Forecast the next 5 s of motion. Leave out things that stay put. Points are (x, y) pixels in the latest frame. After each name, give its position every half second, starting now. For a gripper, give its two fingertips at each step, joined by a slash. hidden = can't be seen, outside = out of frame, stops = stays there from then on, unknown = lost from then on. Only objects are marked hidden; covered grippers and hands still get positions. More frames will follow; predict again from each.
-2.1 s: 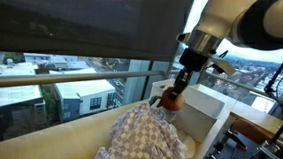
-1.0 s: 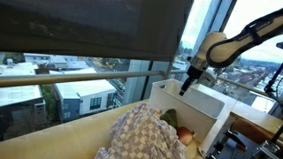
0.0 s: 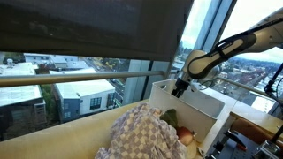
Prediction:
brown plush animal: hidden hidden hidden hidden (171, 70) (167, 76) (169, 97) (170, 109) stops
gripper: (175, 101)/(170, 104) (172, 110)/(167, 114) (169, 112)/(167, 113) (170, 95)/(169, 96) (171, 66)/(171, 66) (164, 76)/(163, 77) (169, 87)/(166, 91) (171, 75)/(166, 83) (168, 100)/(166, 119) (164, 114)/(164, 141) (156, 111)/(155, 135)

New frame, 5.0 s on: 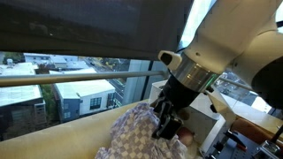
lilac checkered garment: (142, 138) (142, 140) (147, 134) (155, 126) (163, 118) (174, 81) (193, 36) (209, 27) (206, 53) (204, 75) (188, 100)
dark pink cloth: hidden (118, 140) (125, 131) (134, 121) (143, 110) (155, 70) (175, 28) (194, 18) (192, 48) (194, 72) (200, 101)
beige garment: (170, 135) (170, 135) (170, 133) (170, 129) (169, 126) (168, 123) stops
gripper: (156, 111)/(155, 135) (152, 128)/(149, 148) (148, 125)/(145, 137) (157, 117)/(156, 120) (172, 97)/(171, 99) (184, 55)/(183, 56) (202, 15)/(202, 14) (220, 2)/(219, 2) (214, 35)/(213, 35) (213, 54)/(212, 54) (217, 49)/(213, 49)

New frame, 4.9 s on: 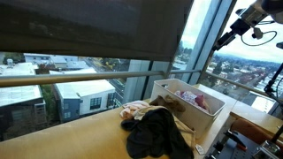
red radish plush with green leaves: hidden hidden hidden hidden hidden hidden hidden (180, 129) hidden (173, 133) (171, 133)
brown plush animal: (168, 107) (168, 107) (168, 107) (168, 107) (168, 108) (167, 109) (166, 110) (166, 110) hidden (167, 115) (167, 115)
black garment: (156, 135) (156, 135) (156, 135) (156, 135) (156, 138) (156, 141) (155, 143) (155, 144) (164, 128) (170, 86) (183, 48)
beige garment: (166, 124) (166, 124) (166, 124) (166, 124) (167, 127) (167, 130) (165, 131) (162, 132) (167, 113) (176, 79) (191, 47)
gripper: (216, 50)/(213, 50) (203, 48)/(200, 50) (176, 73)/(174, 80) (167, 99)/(165, 109) (160, 118)/(158, 132) (163, 130)/(162, 144) (164, 138)/(163, 148) (166, 141)/(166, 145) (171, 111)/(171, 114) (182, 65)/(182, 66) (196, 33)/(196, 33)

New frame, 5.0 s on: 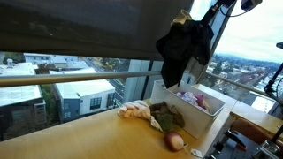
black garment: (183, 48) (191, 58) (194, 73) (191, 101) stops
beige garment: (191, 47) (199, 58) (201, 72) (196, 101) (193, 98) stops
gripper: (196, 33)/(196, 33) (203, 44)/(202, 44) (203, 59)/(203, 60) (203, 64)/(202, 65) (201, 54)/(199, 57) (187, 56)/(187, 61) (173, 73)/(173, 82) (158, 88)/(158, 100) (151, 92)/(150, 101) (145, 100)/(143, 109) (144, 113)/(141, 120)

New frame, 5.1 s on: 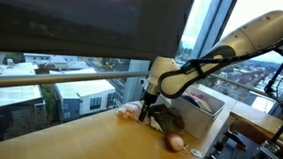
red radish plush with green leaves: (171, 133) (176, 138) (178, 140) stops
brown plush animal: (167, 116) (167, 121) (164, 121) stops
pale pink cloth: (134, 112) (134, 114) (141, 100) (163, 76) (187, 61) (190, 67) (192, 73) (189, 88) (188, 95) stops
small white cloth: (157, 124) (161, 130) (160, 134) stops
gripper: (143, 115)/(140, 121) (144, 121)/(144, 123) (153, 96)/(153, 98) (175, 63)/(174, 64) (200, 50)/(200, 51) (204, 51)/(204, 51) (204, 58)/(203, 59) (204, 57)/(203, 59) (198, 69)/(199, 74) (194, 86)/(197, 94) (195, 109)/(200, 123)

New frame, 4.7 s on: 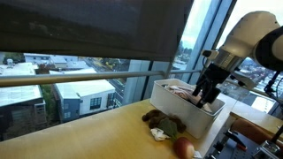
red radish plush with green leaves: (178, 140) (178, 140) (178, 140) (178, 140) (177, 140) (175, 139) (172, 127) (177, 84) (191, 61) (187, 66) (179, 80)
gripper: (194, 96)/(198, 107) (197, 118)/(204, 134) (196, 124)/(203, 142) (186, 125)/(191, 141) (181, 138)/(184, 154) (183, 151)/outside (178, 139)/(179, 142) (181, 89)/(181, 91) (193, 65)/(192, 65) (190, 68)/(189, 68) (189, 68)/(187, 69)

